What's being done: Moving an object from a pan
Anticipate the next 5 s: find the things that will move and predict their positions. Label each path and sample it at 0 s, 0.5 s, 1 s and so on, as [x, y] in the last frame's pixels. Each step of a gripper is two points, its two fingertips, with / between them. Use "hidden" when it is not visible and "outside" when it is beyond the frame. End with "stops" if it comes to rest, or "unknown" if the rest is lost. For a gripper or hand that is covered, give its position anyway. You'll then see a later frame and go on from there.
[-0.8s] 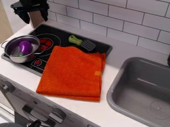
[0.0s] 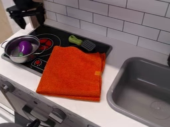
purple toy eggplant: [25, 48] [25, 48] [25, 48] [25, 48] [25, 48] [25, 48] [25, 49] [25, 49] [22, 44] [21, 38] [30, 31]
black robot gripper: [23, 29]/[42, 25] [14, 37]/[32, 36] [7, 46]/[24, 46] [11, 50]/[29, 51] [12, 51]/[30, 52] [12, 52]/[30, 52] [14, 54]/[31, 53] [18, 55]/[30, 53] [16, 49]/[28, 48] [15, 42]/[27, 42] [25, 36]/[36, 34]

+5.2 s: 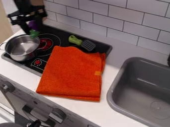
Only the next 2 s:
purple toy eggplant: [33, 28] [47, 26] [60, 33] [59, 33] [58, 33]
black robot gripper: [29, 34]/[40, 31] [43, 32]/[55, 28] [55, 37]/[67, 33] [52, 36]/[67, 32] [48, 35]/[66, 30]

